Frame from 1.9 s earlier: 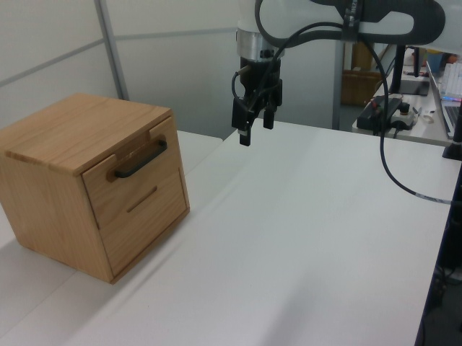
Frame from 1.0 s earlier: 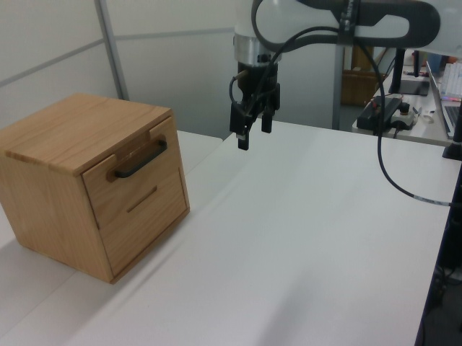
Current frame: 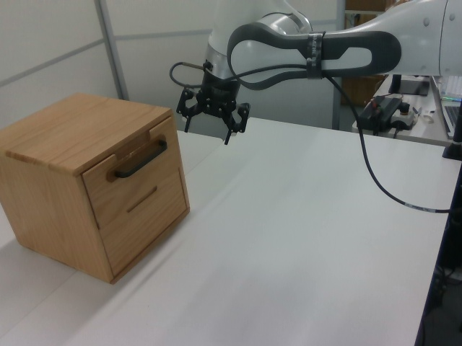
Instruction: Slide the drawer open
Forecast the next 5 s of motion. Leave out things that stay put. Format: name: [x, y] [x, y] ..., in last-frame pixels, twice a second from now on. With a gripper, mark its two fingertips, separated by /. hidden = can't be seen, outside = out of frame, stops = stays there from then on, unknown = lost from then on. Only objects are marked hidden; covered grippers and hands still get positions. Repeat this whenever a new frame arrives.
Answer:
wooden drawer with black handle: [101, 163] [101, 163] [101, 163] [101, 163] [101, 163] [106, 164] [115, 167] [134, 174] [154, 180] [169, 185] [177, 188]
gripper: [225, 141]/[189, 130] [215, 157]/[181, 141] [179, 164]/[148, 145] [171, 169]/[144, 151] [163, 169]/[146, 158] [156, 164]/[150, 160] [167, 167]/[161, 163] [188, 173]/[182, 169] [212, 179]/[206, 176] [232, 184]/[225, 181] [243, 187]/[236, 185]

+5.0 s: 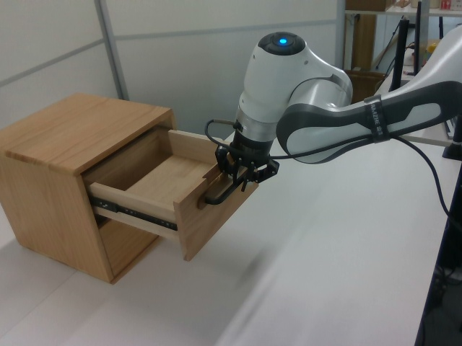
gripper: [243, 187]/[236, 185] [248, 188]/[236, 184] [263, 180]/[230, 171] [275, 174]/[236, 175] [284, 170]/[254, 186] [291, 166]/[276, 189] [290, 164]/[275, 186] [283, 163]/[268, 185] [281, 163]/[266, 186] stops

